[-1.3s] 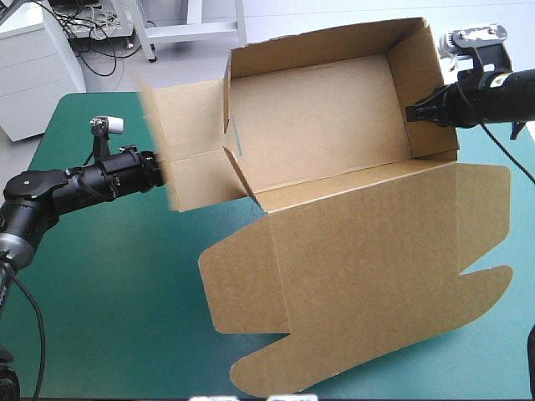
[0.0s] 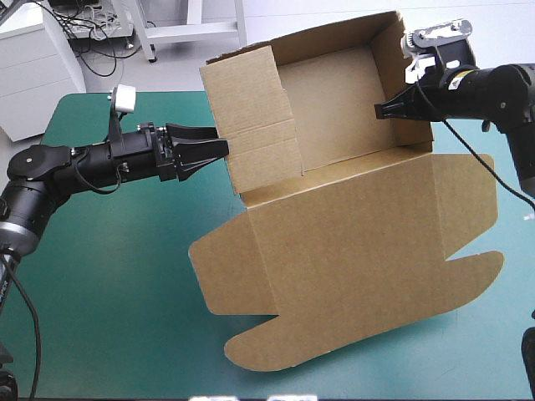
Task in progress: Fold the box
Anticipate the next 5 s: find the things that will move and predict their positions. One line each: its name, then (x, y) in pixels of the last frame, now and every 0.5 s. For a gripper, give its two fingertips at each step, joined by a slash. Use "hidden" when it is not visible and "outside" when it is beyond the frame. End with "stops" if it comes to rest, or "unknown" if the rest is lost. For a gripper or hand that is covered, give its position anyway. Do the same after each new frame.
brown cardboard box: (339, 189) (325, 177) (325, 173) (319, 175) (312, 190) (314, 227) (314, 250) (311, 254) (308, 258) stops
left gripper: (228, 148)/(224, 134) (231, 132)/(222, 125) (242, 116)/(225, 116) (245, 104)/(227, 112) (247, 112)/(227, 123) (257, 137)/(232, 148) (262, 151)/(237, 162) (262, 147)/(243, 158) (262, 143)/(249, 154) (243, 155)/(232, 157) (196, 189)/(184, 168)
right gripper: (376, 111)/(401, 115) (361, 108)/(387, 113) (360, 105)/(386, 110) (355, 104)/(381, 110) (347, 112)/(374, 119) (341, 138)/(369, 146) (336, 155)/(363, 163) (332, 157)/(353, 167) (328, 159)/(343, 171) (329, 157)/(340, 169) (337, 148)/(348, 159)

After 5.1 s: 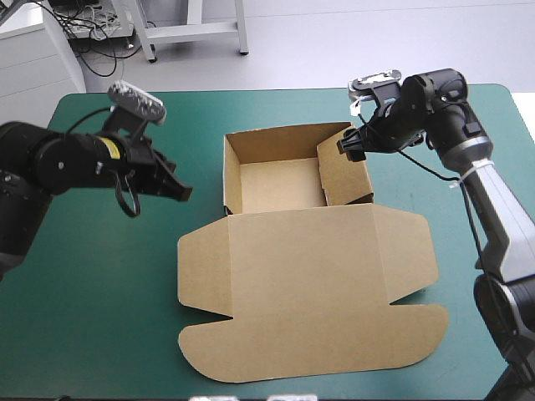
brown cardboard box: (306, 260) (306, 260) (313, 261) (377, 238) (441, 216) (457, 219) (456, 228) stops
left gripper: (188, 195)/(176, 170) (165, 309)/(152, 283) (166, 316)/(155, 287) (168, 311)/(157, 282) (170, 307)/(159, 276) (172, 306)/(160, 275) (172, 306)/(160, 275) (173, 304)/(161, 273) (174, 299)/(163, 265) (172, 307)/(162, 266) (163, 345)/(155, 297)
right gripper: (339, 146)/(349, 157) (325, 166)/(338, 178) (328, 165)/(354, 173) (408, 146)/(435, 161) (488, 128)/(517, 149) (507, 126)/(533, 148) (510, 123)/(520, 145) (509, 113)/(523, 133) (483, 123)/(509, 139) (420, 214)/(451, 212) (410, 311)/(429, 282)

